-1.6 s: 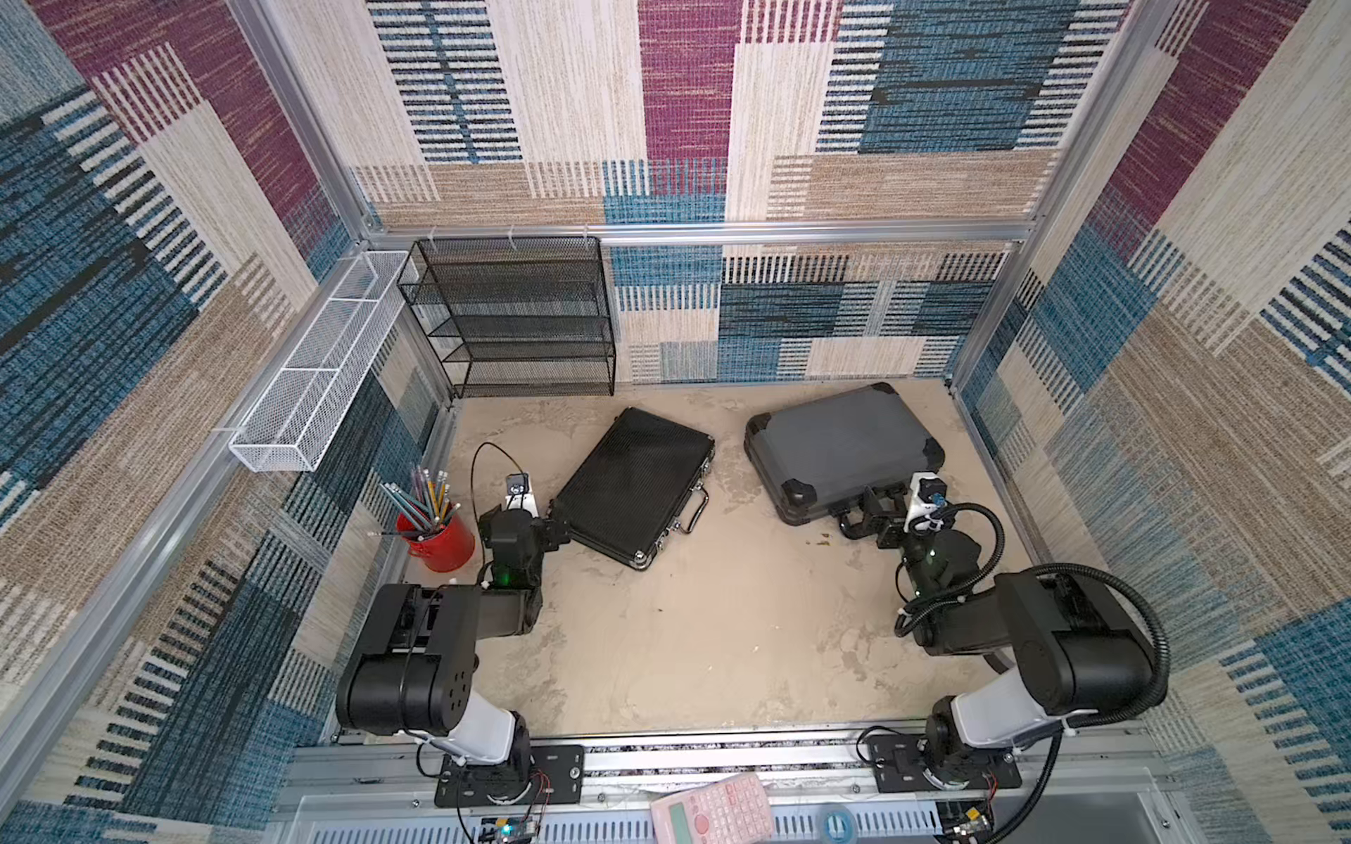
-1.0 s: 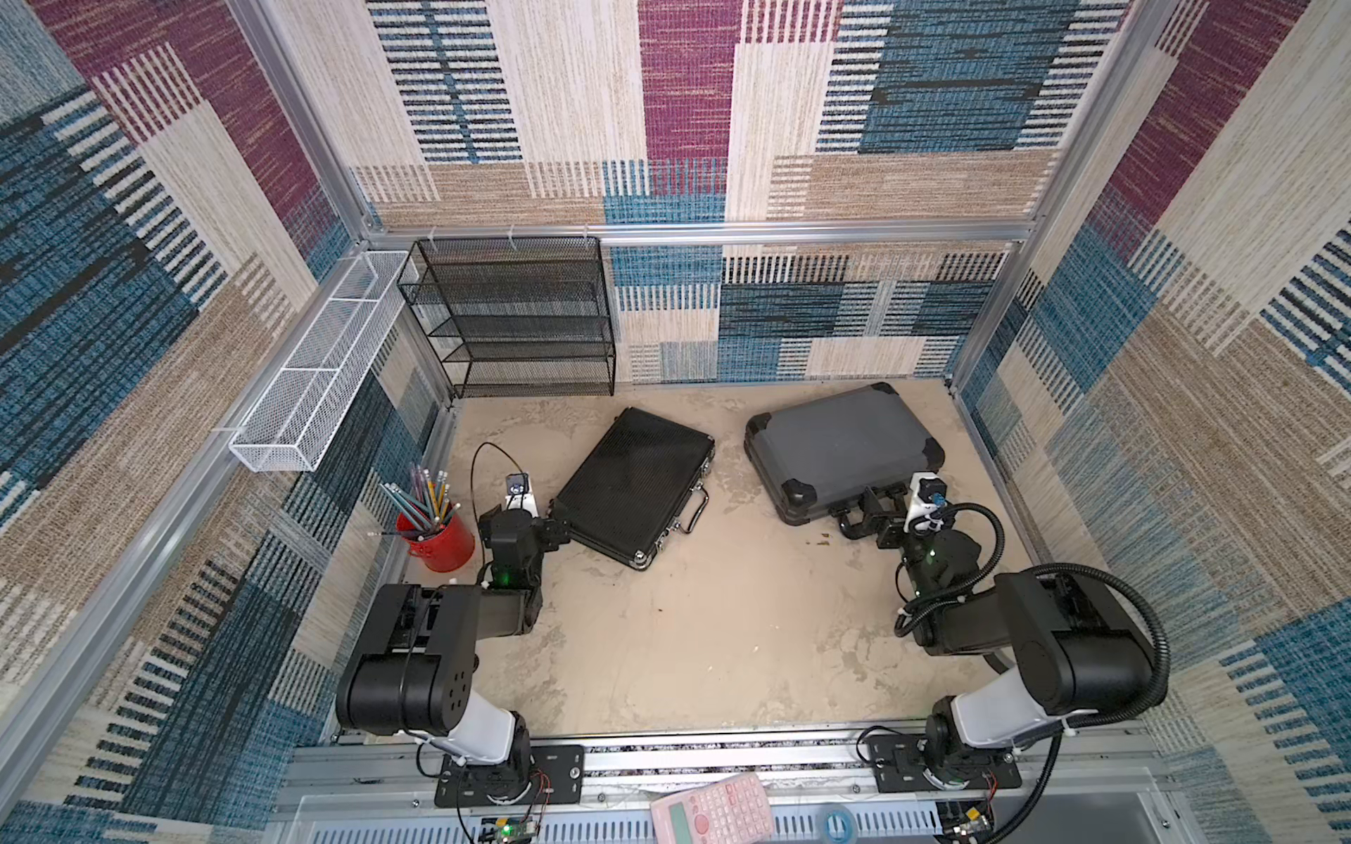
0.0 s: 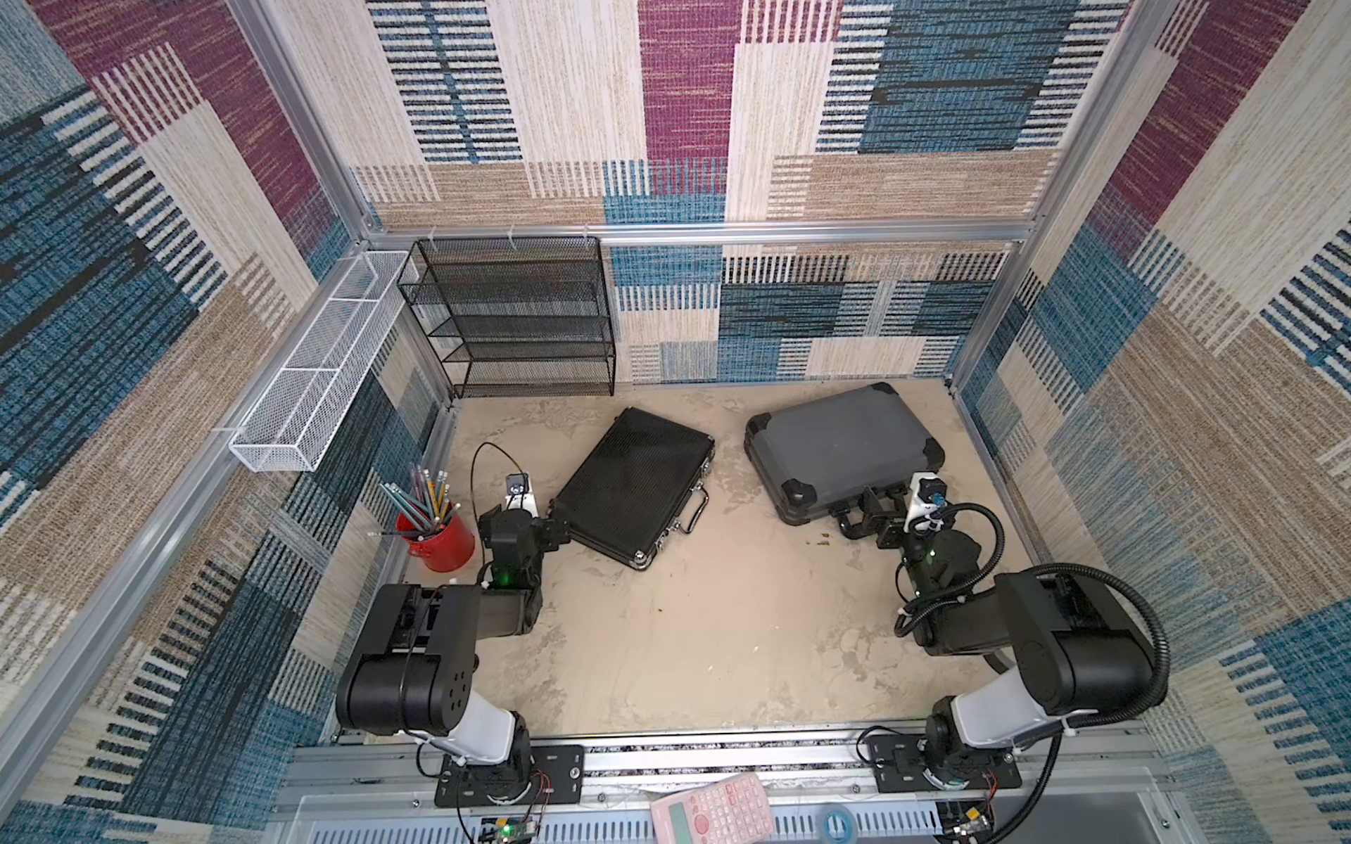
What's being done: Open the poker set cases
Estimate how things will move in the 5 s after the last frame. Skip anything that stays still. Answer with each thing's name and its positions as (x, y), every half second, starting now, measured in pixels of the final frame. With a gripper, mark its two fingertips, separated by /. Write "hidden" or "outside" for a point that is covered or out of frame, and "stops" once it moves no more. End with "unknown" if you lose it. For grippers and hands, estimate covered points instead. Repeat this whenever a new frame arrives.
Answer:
robot's left gripper: (501, 507)/(554, 502) (484, 490)/(541, 481) (535, 459)/(594, 454) (621, 450)/(679, 457) (688, 461)/(741, 474) (724, 473)/(775, 484) (730, 475)/(780, 483) (739, 477)/(787, 482) (741, 484)/(787, 482) (756, 484)/(801, 478) (765, 479)/(804, 469)
robot's right gripper: (868, 488)/(922, 488) (872, 460)/(926, 461) (868, 462)/(916, 472) (901, 481)/(936, 500) (902, 493)/(924, 508) (901, 486)/(919, 496) (900, 507)/(922, 516) (894, 501)/(915, 508) (890, 499)/(910, 505) stops

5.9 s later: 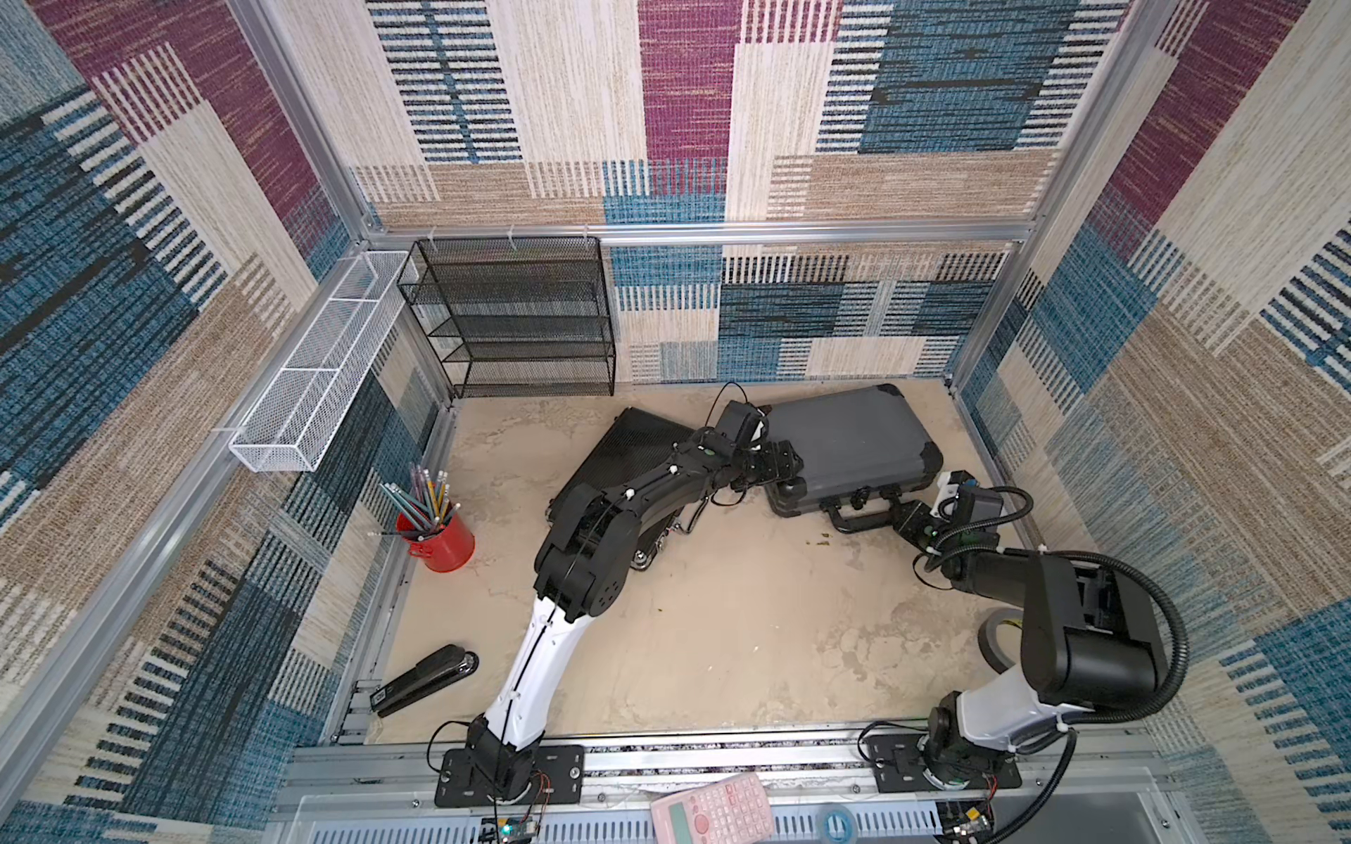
grey poker case with black corners: (849, 449) (848, 457) (844, 460) (844, 460) (844, 460) (844, 460) (840, 462) (833, 466) (833, 473) stops
robot's left gripper: (769, 476)/(805, 466) (759, 474)/(794, 464) (754, 471)/(789, 460) (742, 471)/(784, 460) (750, 461)/(792, 454) (755, 459)/(798, 453) (757, 463)/(794, 456) (752, 457)/(789, 450) (756, 458)/(793, 451) (748, 469)/(794, 466) (731, 471)/(778, 471)
robot's right gripper: (889, 510)/(899, 518) (871, 526)/(883, 536) (872, 525)/(894, 542) (907, 492)/(945, 516) (930, 472)/(965, 495) (915, 465)/(938, 479) (909, 465)/(926, 474) (899, 477)/(916, 487) (902, 490)/(920, 502) (898, 493)/(926, 511) (895, 503)/(928, 522)

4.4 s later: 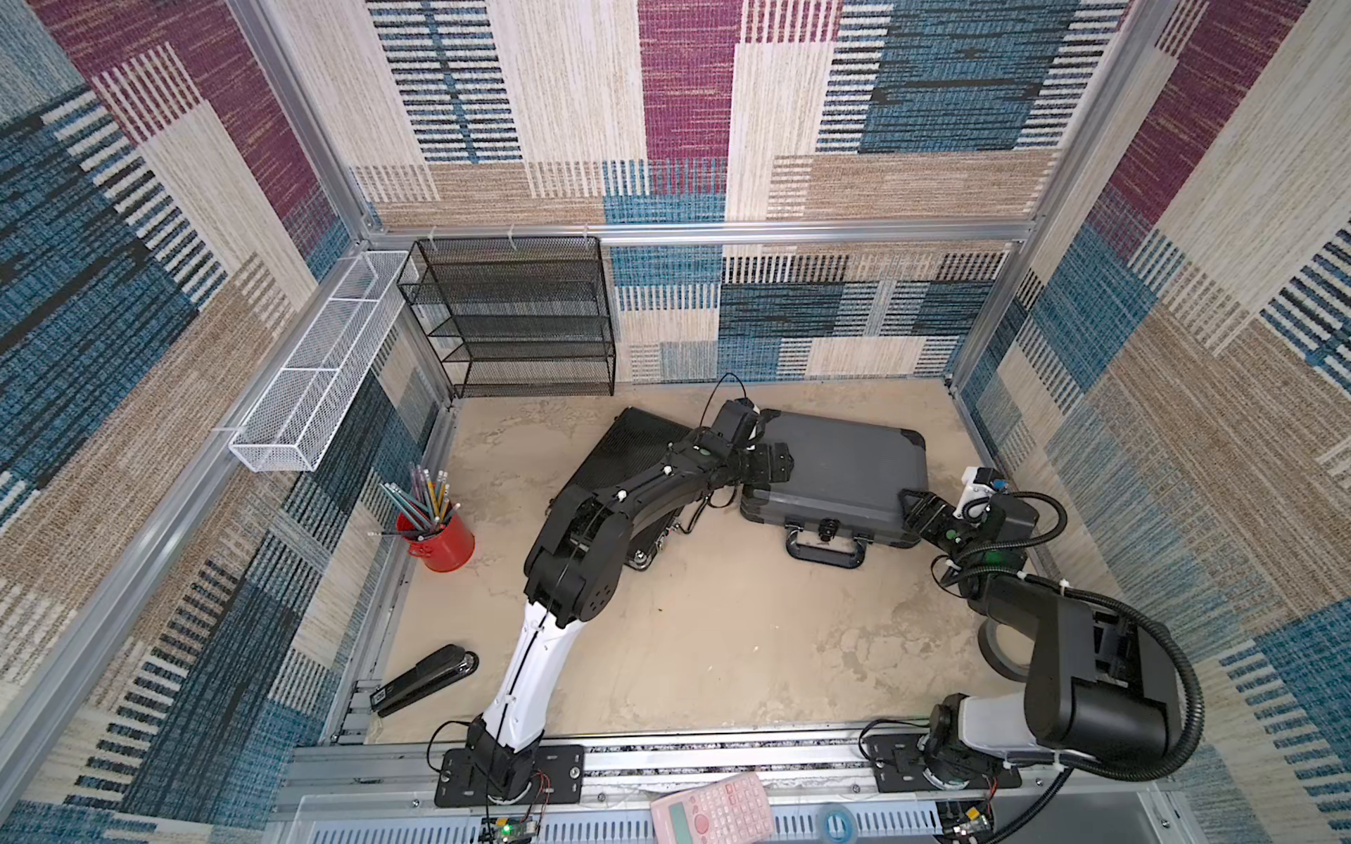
robot's left gripper: (751, 467)/(796, 464) (733, 465)/(780, 464) (738, 524)/(786, 525) (764, 553)/(802, 549) (771, 559)/(801, 550) (784, 558)/(808, 548) (792, 555)/(810, 543) (793, 559)/(808, 546) (790, 558)/(806, 544) (797, 552)/(815, 540) (804, 552)/(819, 540)
robot's right gripper: (900, 492)/(925, 508) (895, 502)/(927, 521) (894, 511)/(928, 529) (881, 526)/(911, 543) (880, 528)/(907, 545) (877, 531)/(902, 546) (876, 531)/(901, 548) (875, 536)/(899, 553) stops

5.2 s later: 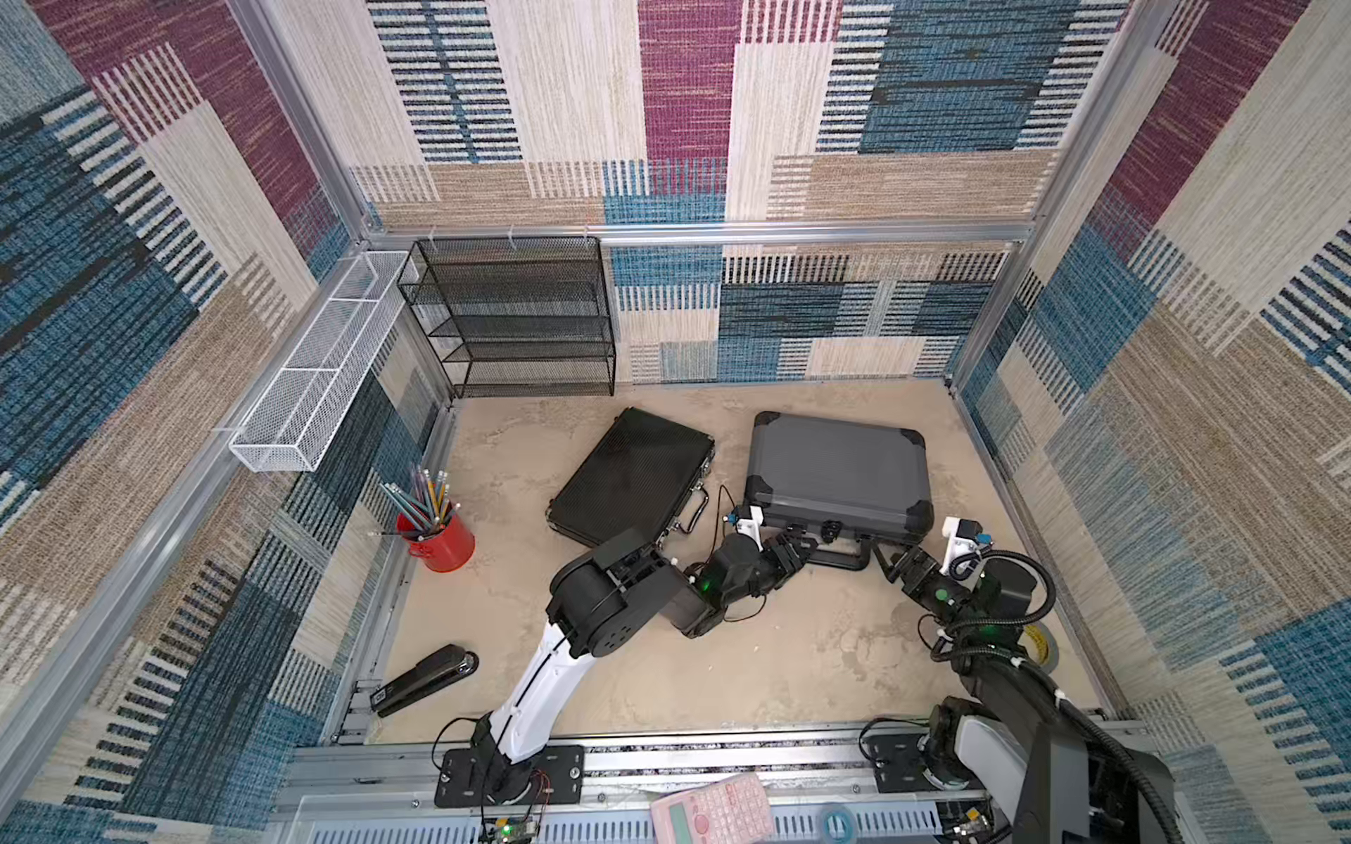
grey poker case with black corners: (838, 477) (838, 477) (838, 477) (838, 477) (838, 476) (840, 471) (845, 461) (851, 451) stops
robot's left gripper: (803, 555)/(817, 542) (805, 551)/(816, 539) (805, 547)/(813, 536) (806, 545)/(810, 539) (808, 542)/(811, 536) (812, 529)/(815, 521) (824, 486)/(826, 478) (827, 474)/(829, 465) stops
robot's right gripper: (873, 539)/(893, 555) (874, 537)/(895, 553) (874, 537)/(895, 554) (875, 536)/(896, 553) (879, 534)/(899, 552) (878, 532)/(894, 549) (880, 524)/(886, 540) (885, 500)/(885, 517) (876, 484)/(874, 501) (877, 477)/(873, 495) (869, 469)/(863, 489)

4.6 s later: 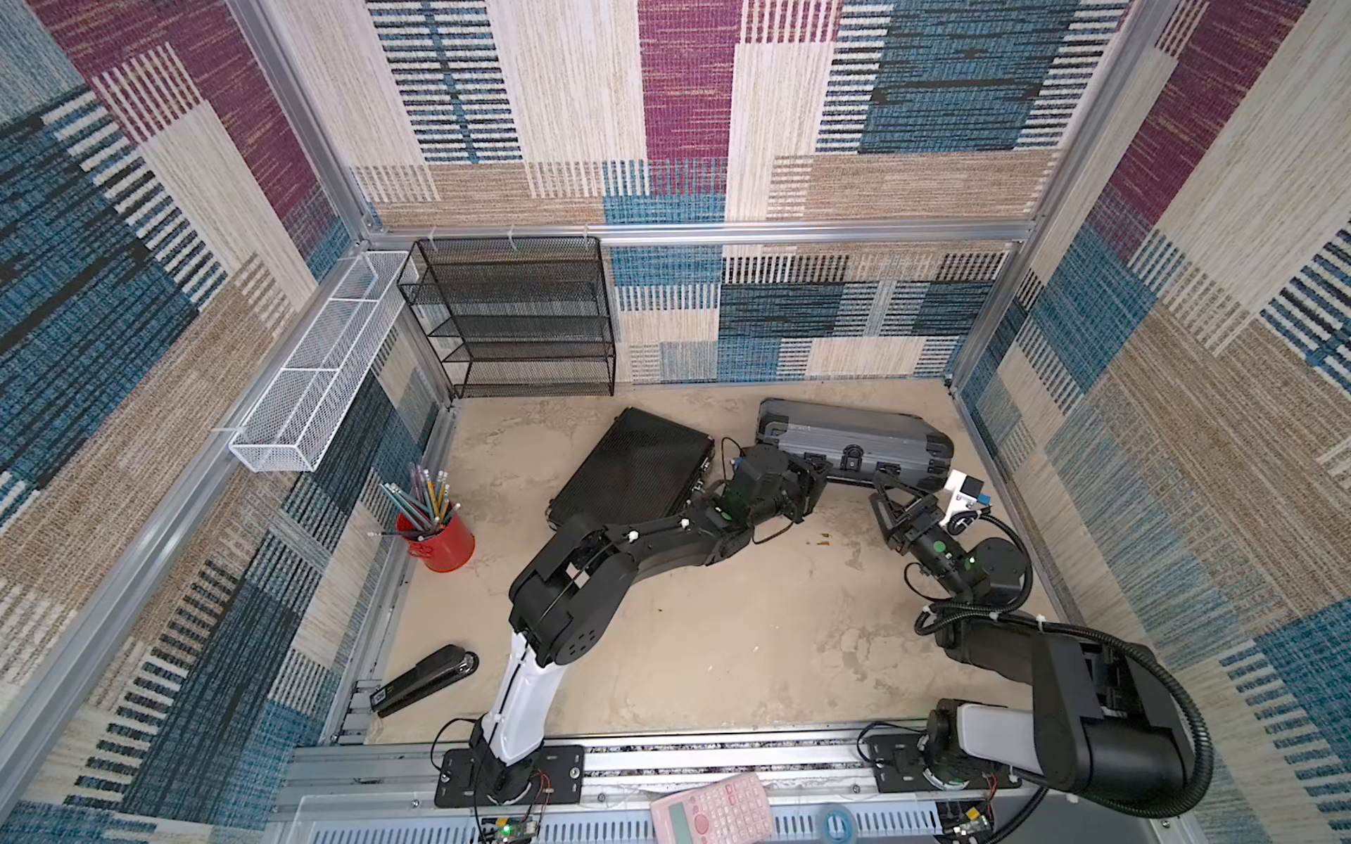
grey poker case with black corners: (853, 447) (853, 447) (853, 447) (853, 447) (854, 447) (856, 446) (858, 445) (858, 447) (854, 454) (844, 465) (840, 472)
robot's left gripper: (831, 470)/(833, 462) (833, 472)/(834, 463) (833, 472)/(834, 463) (833, 471)/(834, 463) (832, 472)/(834, 464) (832, 472)/(833, 464) (833, 471)/(834, 463) (833, 476)/(834, 468) (826, 493)/(827, 485) (813, 516)/(814, 507) (806, 525)/(806, 516)
robot's right gripper: (876, 476)/(872, 495) (864, 467)/(859, 488) (859, 458)/(855, 479) (852, 463)/(854, 486) (850, 459)/(850, 480) (857, 456)/(850, 480) (861, 452)/(851, 478) (863, 450)/(853, 476) (848, 475)/(857, 504) (851, 499)/(871, 530) (861, 497)/(885, 523)

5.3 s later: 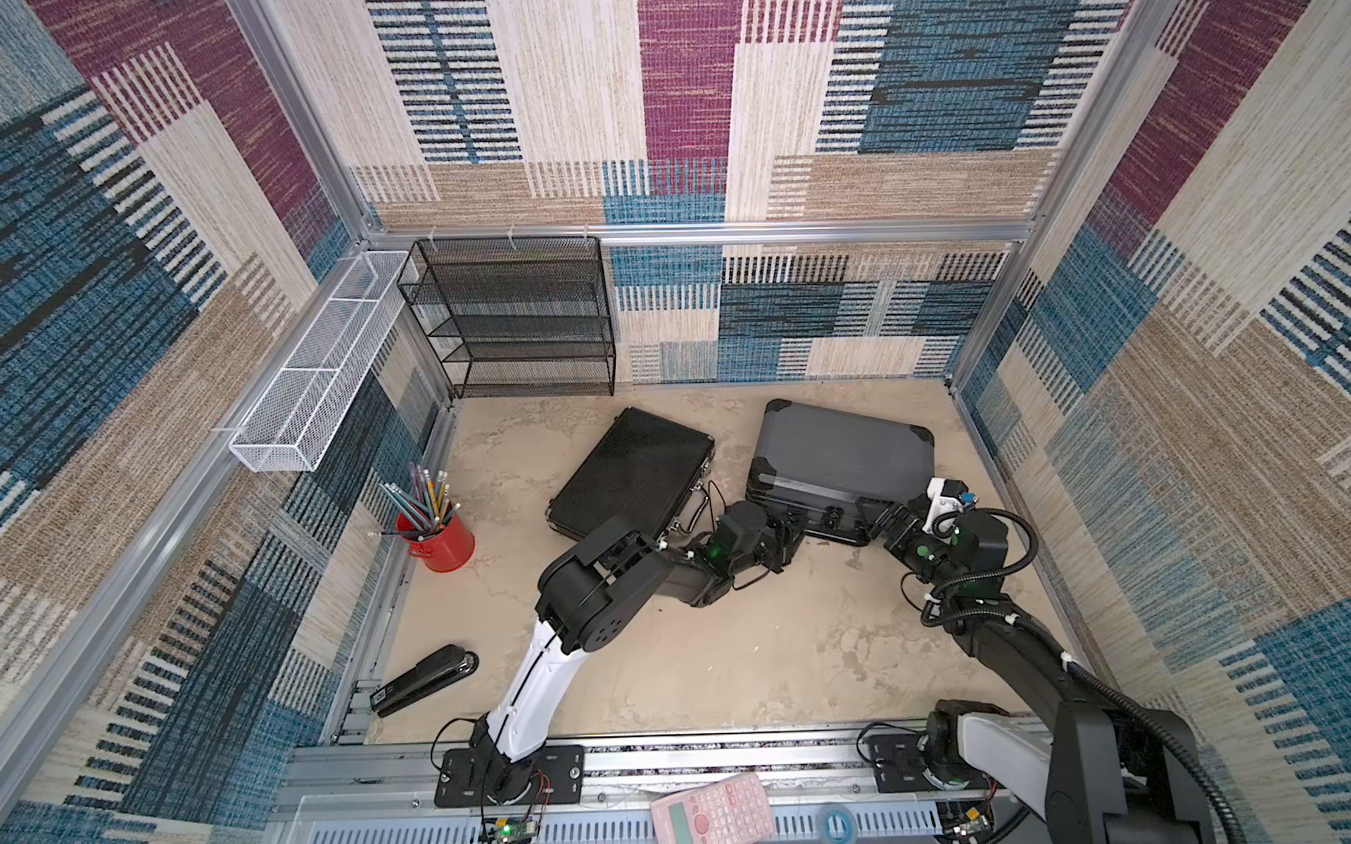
robot's left gripper: (806, 525)/(806, 516) (802, 532)/(803, 516) (798, 542)/(800, 520) (798, 544)/(802, 517) (795, 542)/(801, 513) (772, 515)/(789, 485) (743, 482)/(779, 458) (740, 466)/(786, 459) (741, 469)/(785, 471) stops
robot's right gripper: (859, 500)/(885, 522) (856, 507)/(883, 529) (855, 507)/(883, 529) (854, 508)/(883, 527) (852, 511)/(881, 530) (849, 516)/(876, 531) (845, 516)/(871, 529) (841, 515)/(868, 527) (834, 522)/(862, 532) (824, 519)/(853, 528) (818, 521)/(847, 528)

